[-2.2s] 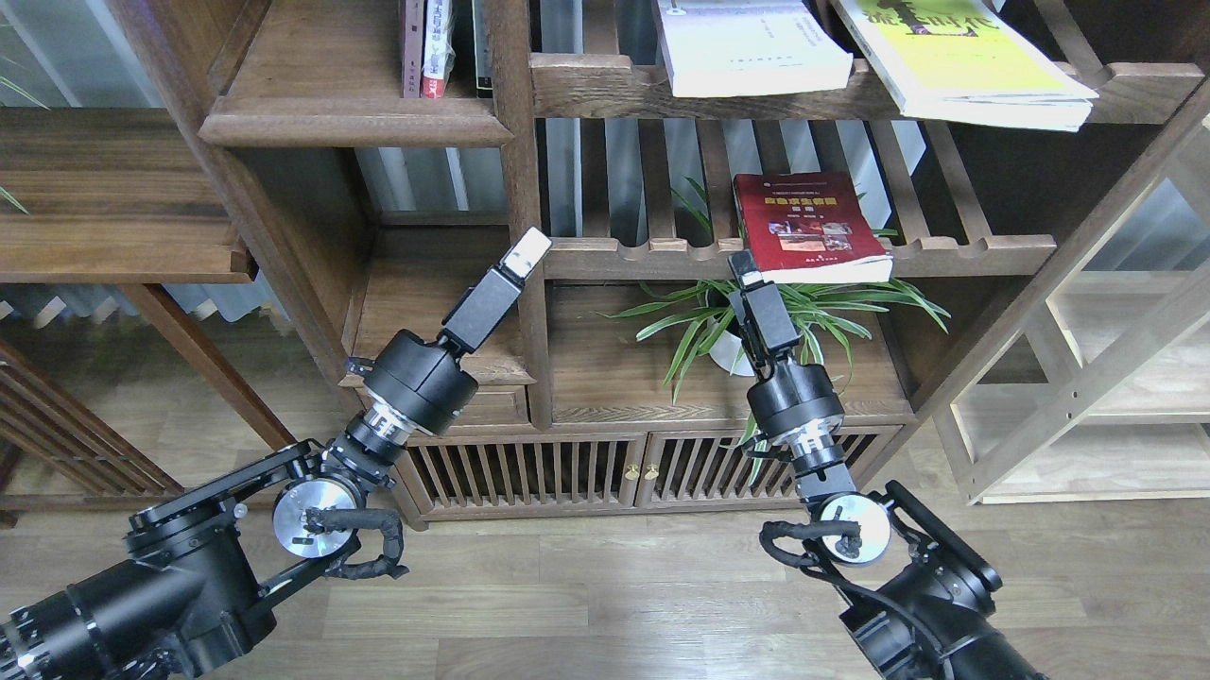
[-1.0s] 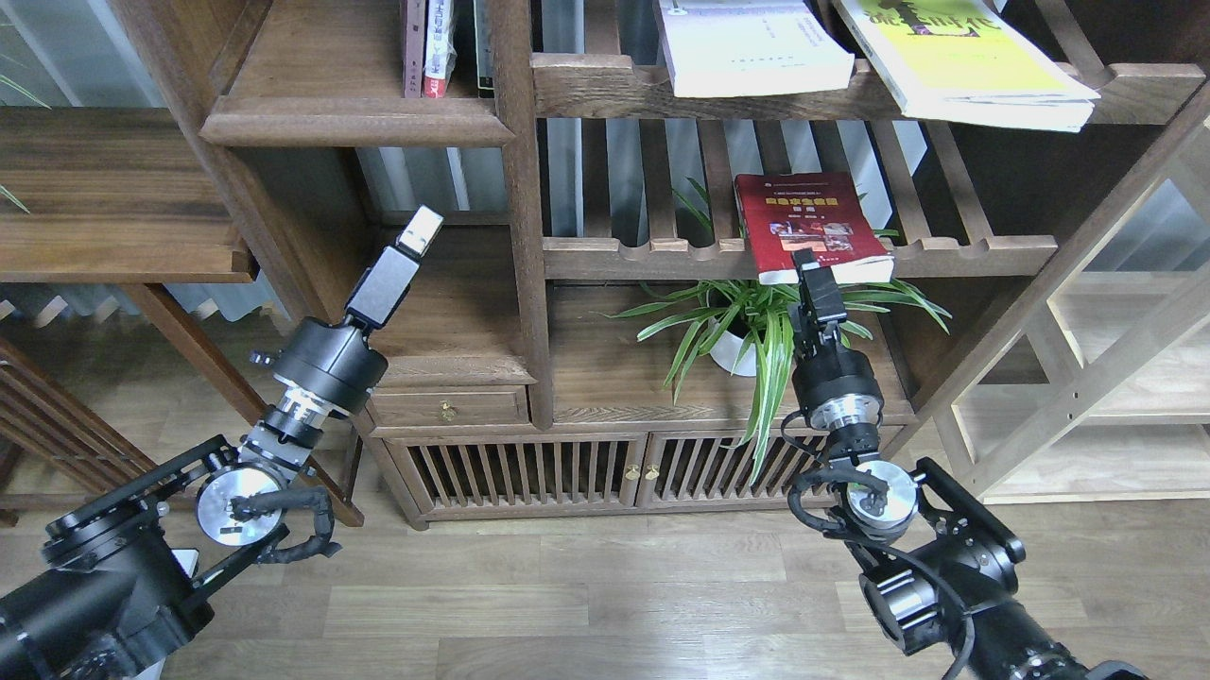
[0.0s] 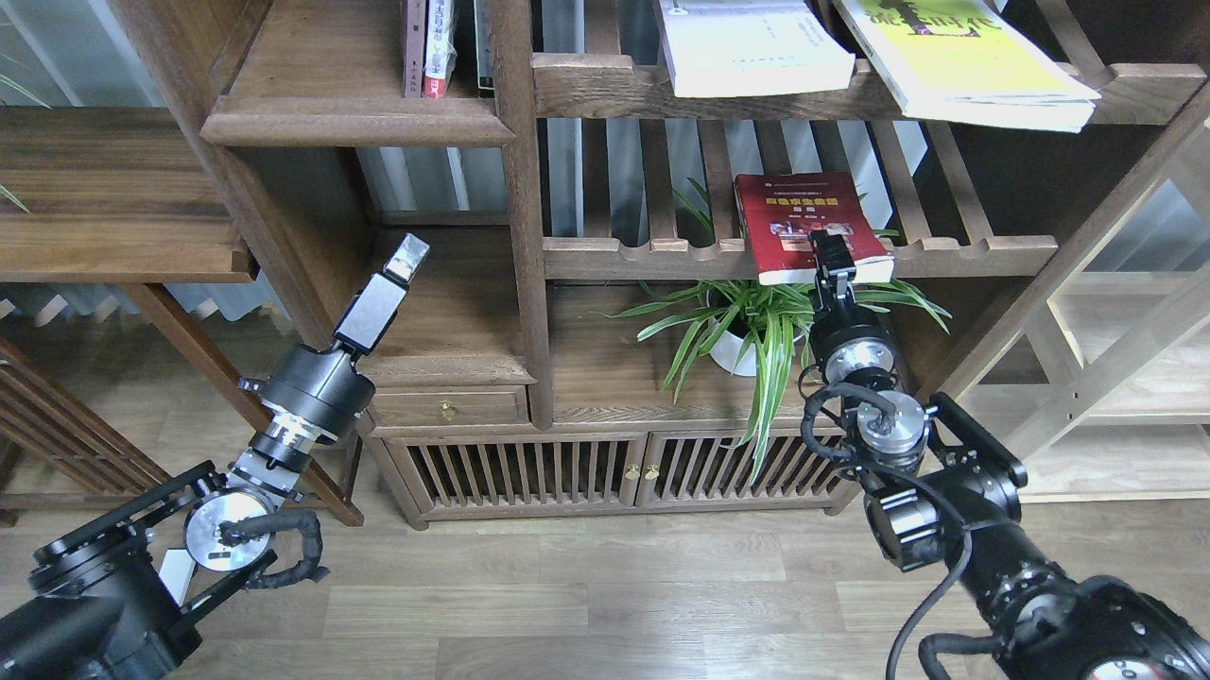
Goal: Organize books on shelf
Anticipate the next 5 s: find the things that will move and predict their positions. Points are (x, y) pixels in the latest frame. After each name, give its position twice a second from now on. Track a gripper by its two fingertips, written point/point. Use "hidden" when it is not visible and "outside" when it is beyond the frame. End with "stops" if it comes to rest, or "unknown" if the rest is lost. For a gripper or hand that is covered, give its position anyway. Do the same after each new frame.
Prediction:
red book: (811, 227) (811, 226) (814, 220) (824, 206) (781, 226) (692, 254) (613, 289) (562, 329) (540, 353) (526, 365) (524, 373)
robot's left gripper: (379, 222)/(461, 279) (377, 226)/(458, 282) (377, 228)/(458, 284) (384, 229)/(464, 285) (406, 243)/(482, 300) (448, 275)/(515, 336) (492, 317)/(550, 378) (486, 311)/(546, 369) (482, 316)/(527, 357) (486, 319)/(527, 358) (504, 341)/(504, 341)
robot's right gripper: (851, 267)/(786, 280) (851, 258)/(807, 267) (825, 253)/(822, 254) (841, 242)/(838, 242) (797, 270)/(793, 271) (700, 297)/(697, 298) (639, 320)/(636, 322) (593, 357)/(589, 359) (577, 378)/(574, 381) (564, 388)/(560, 390) (563, 389)/(549, 399)

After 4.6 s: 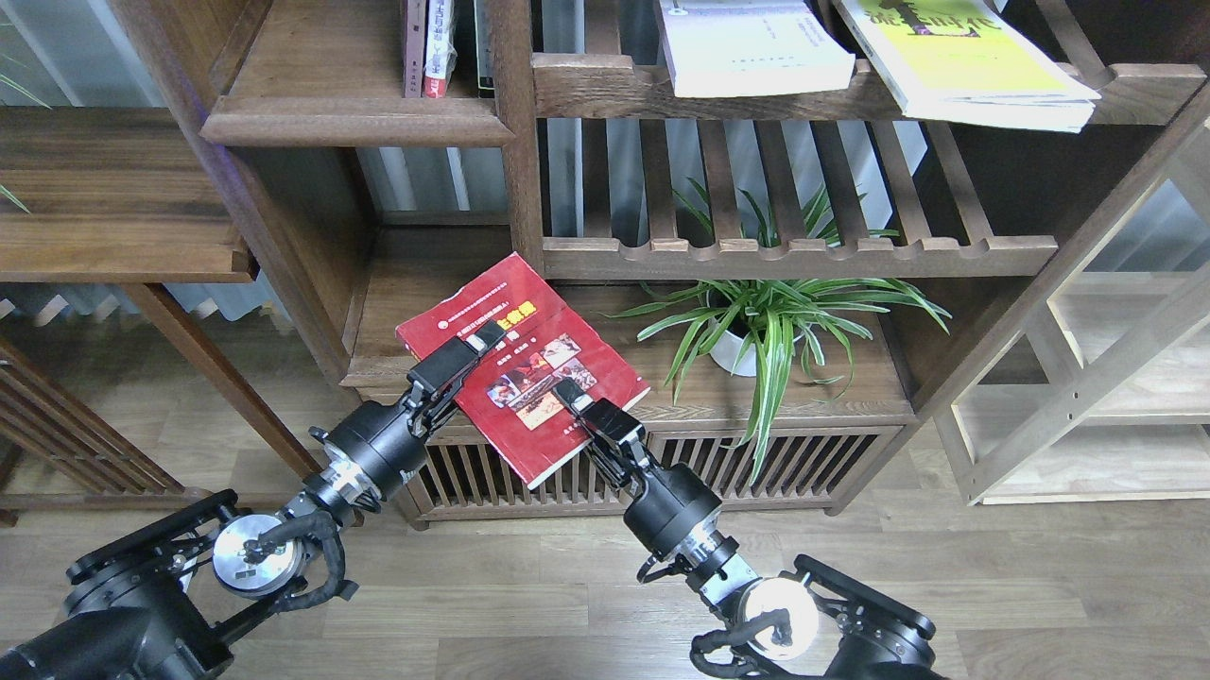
red book: (522, 368) (525, 375) (497, 372) (415, 293) (324, 177) (250, 66) (248, 6) (258, 0) (270, 0) (234, 0) (201, 0)
robot's left gripper: (493, 328)/(520, 353) (510, 346)/(510, 346) (488, 344)/(488, 344) (418, 295)/(418, 295) (285, 81)/(285, 81) outside outside outside outside outside outside
robot's right gripper: (561, 390)/(557, 393) (576, 384)/(536, 416) (635, 349)/(567, 397) (719, 335)/(650, 372) (735, 330)/(669, 368) (758, 320)/(691, 359) (769, 313)/(702, 352) (770, 314)/(704, 353) (771, 311)/(704, 350) (772, 318)/(705, 356) (761, 328)/(695, 367)

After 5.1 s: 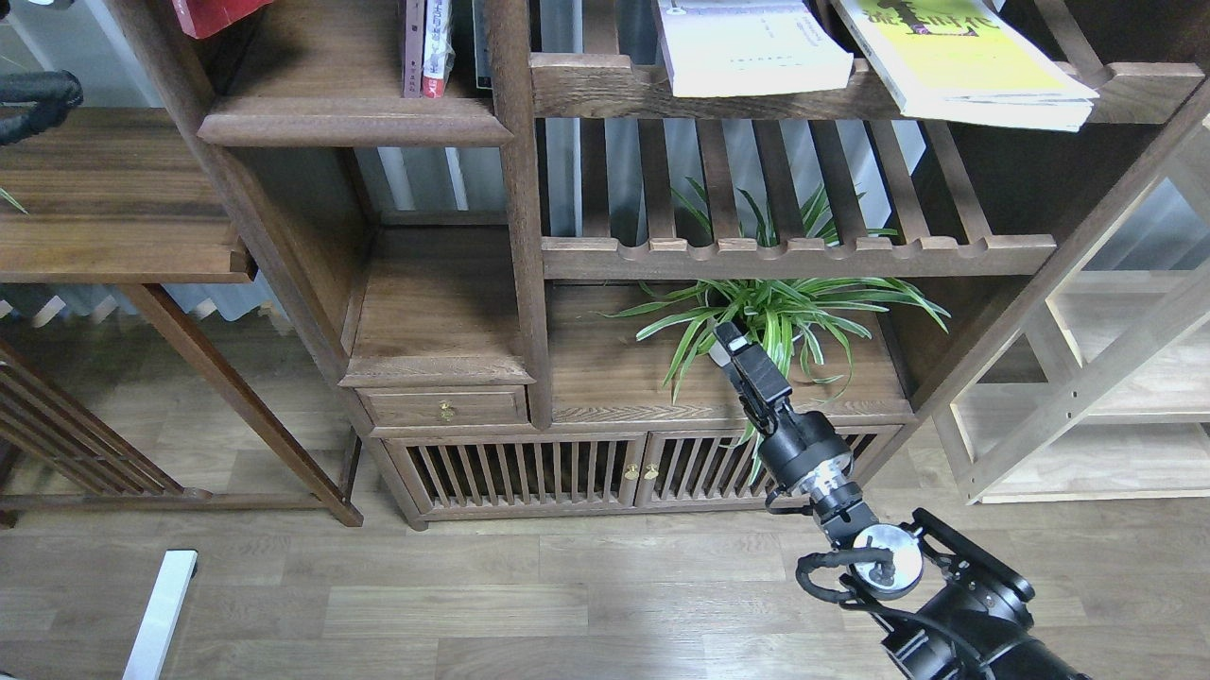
red book: (200, 0) (242, 0) (319, 0) (323, 0) (350, 0) (370, 0) (374, 0) (374, 4) stops
robot's right gripper: (762, 328)/(696, 367) (782, 342)/(716, 380) (796, 348)/(731, 386) (795, 361)/(730, 399) (804, 371)/(739, 408) (818, 383)/(753, 420) (822, 382)/(757, 420) (830, 388)/(765, 426) (839, 399)/(775, 437) (839, 407)/(775, 445) (837, 409)/(773, 447)

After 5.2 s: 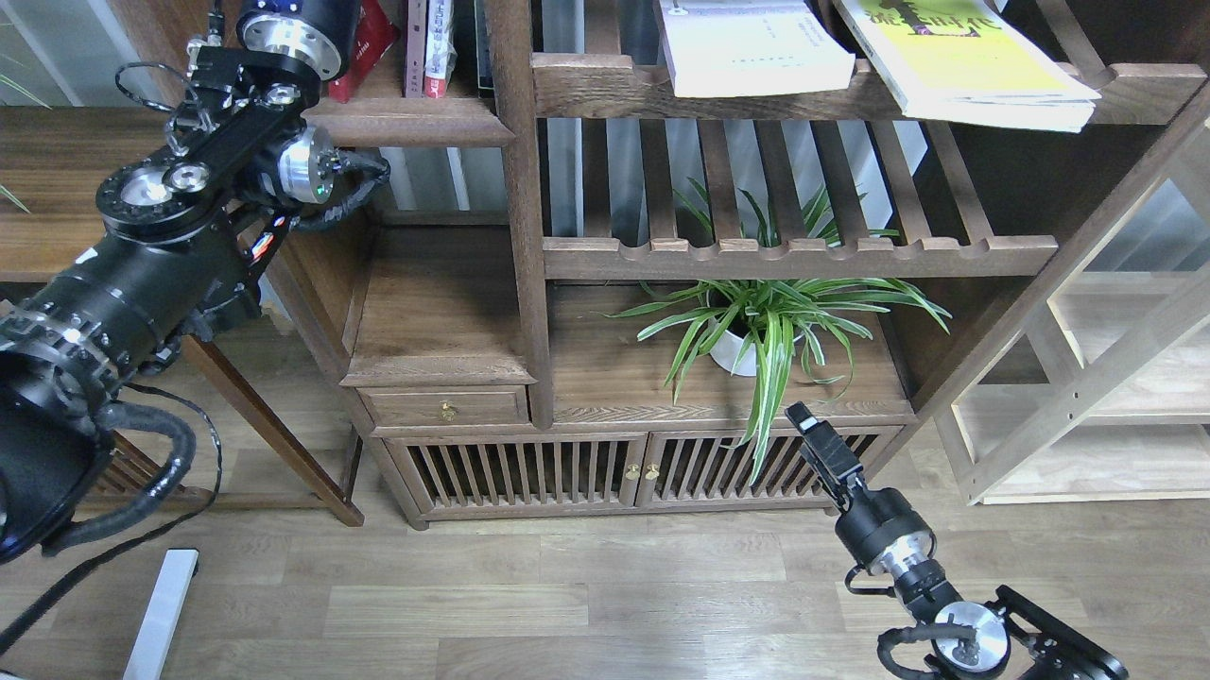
robot's left gripper: outside outside outside outside outside outside outside outside outside/(616, 37) (586, 54)/(679, 149) (590, 70)/(678, 163)
robot's right gripper: (836, 409)/(773, 448) (845, 410)/(782, 450) (848, 421)/(786, 462) (870, 423)/(807, 464) (875, 424)/(812, 464) (910, 412)/(844, 451) (1015, 384)/(932, 406) (1110, 327)/(1014, 327) (1205, 262)/(1104, 244) (1208, 150)/(1100, 140) (1128, 135)/(1025, 135)

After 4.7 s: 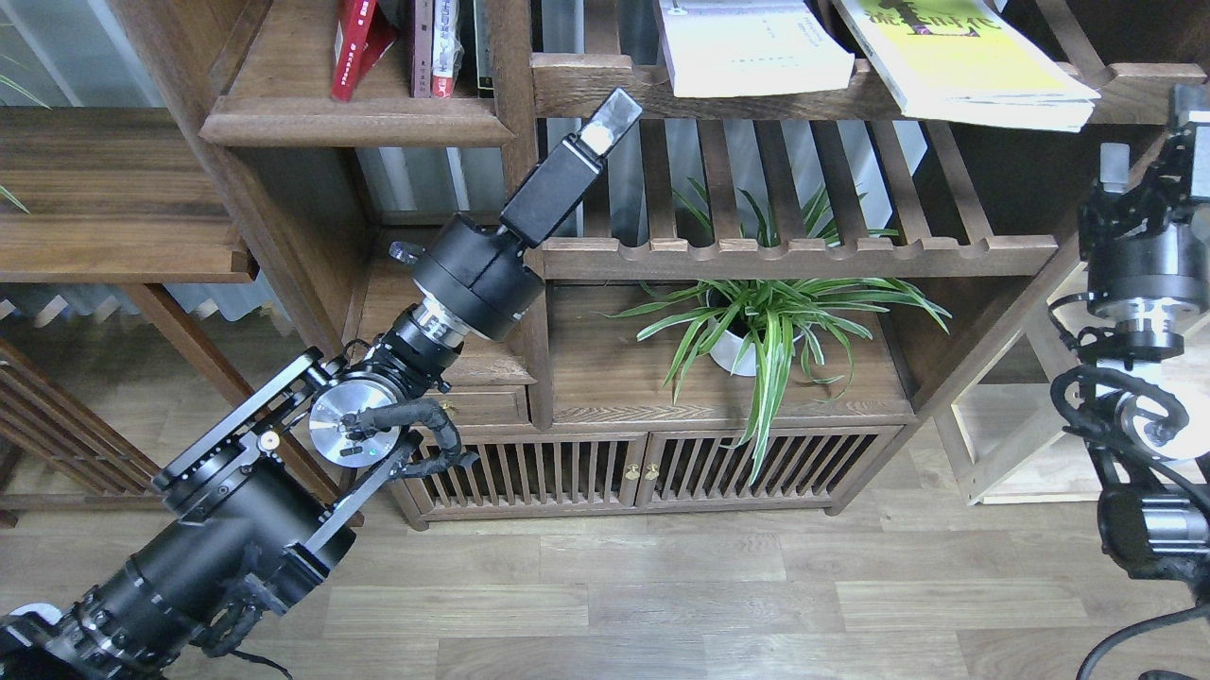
yellow-green book: (955, 49) (955, 49) (955, 49) (955, 49) (955, 49) (952, 45) (963, 42) (1026, 30) (1101, 29) (1139, 62) (1117, 124)
robot's right gripper: (1187, 127)/(1079, 121) (1106, 84)/(1002, 87) (1064, 86)/(963, 101) (1040, 76)/(949, 97) (1034, 77)/(950, 104) (1021, 69)/(958, 88) (1002, 55)/(998, 56) (1065, 50)/(1062, 51) (1107, 98)/(1104, 98) (1175, 138)/(1172, 138) (1187, 173)/(1182, 172)

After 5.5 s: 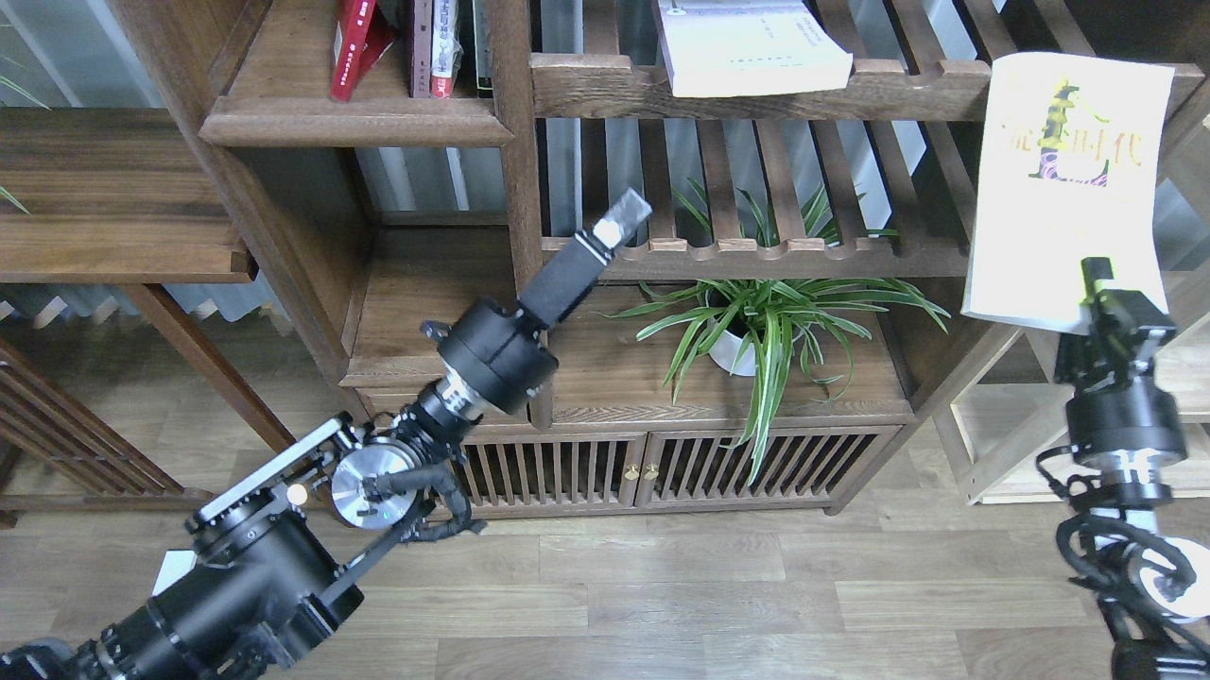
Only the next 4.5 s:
yellow-green book: (1068, 195) (1017, 213) (967, 264) (904, 315) (807, 280) (716, 296) (680, 308) (667, 308) (649, 312) (639, 316)
robot's left gripper: (605, 162)/(687, 247) (623, 256)/(695, 334) (612, 257)/(684, 332) (614, 275)/(683, 350) (561, 269)/(631, 328) (571, 251)/(639, 308) (575, 263)/(638, 321) (568, 281)/(626, 340) (572, 261)/(624, 318) (592, 287)/(626, 328)
robot's right gripper: (1086, 266)/(1083, 266) (1021, 280)/(1018, 280) (985, 310)/(982, 310) (952, 347)/(949, 348) (839, 300)/(836, 300) (727, 326)/(724, 327) (707, 332)/(703, 333) (702, 329)/(698, 330) (677, 335)/(674, 336) (666, 341)/(663, 342)

